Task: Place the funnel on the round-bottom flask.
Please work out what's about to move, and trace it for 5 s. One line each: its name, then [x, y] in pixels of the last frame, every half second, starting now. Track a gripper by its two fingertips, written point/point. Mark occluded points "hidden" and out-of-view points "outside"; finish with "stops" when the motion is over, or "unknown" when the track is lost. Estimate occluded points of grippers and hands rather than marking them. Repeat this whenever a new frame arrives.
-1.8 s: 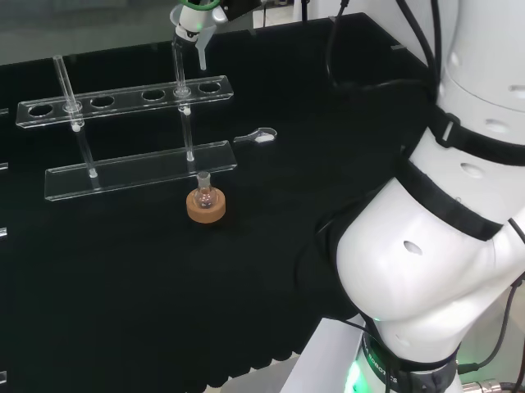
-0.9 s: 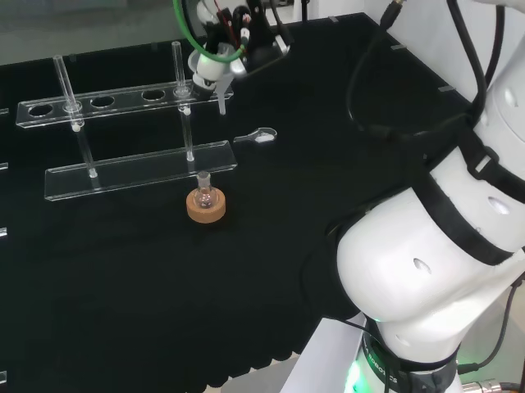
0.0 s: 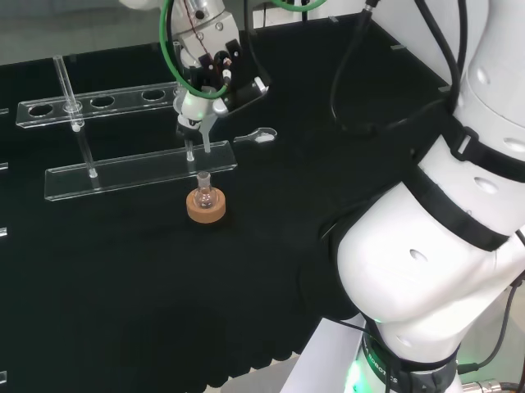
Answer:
translucent plastic funnel: [199, 115] [199, 120] [200, 125] [201, 130] [202, 134] [200, 136] [198, 138] [193, 142] [192, 145] [196, 149] [202, 153]
robot gripper: [185, 135]/[198, 111] [187, 141]/[199, 115] [188, 145]/[199, 120] [189, 150]/[200, 125] [189, 154]/[201, 129] [187, 155]/[199, 131] [185, 156]/[197, 133] [182, 159]/[193, 135] [181, 163]/[192, 139] [186, 167]/[197, 142] [192, 170]/[204, 147]

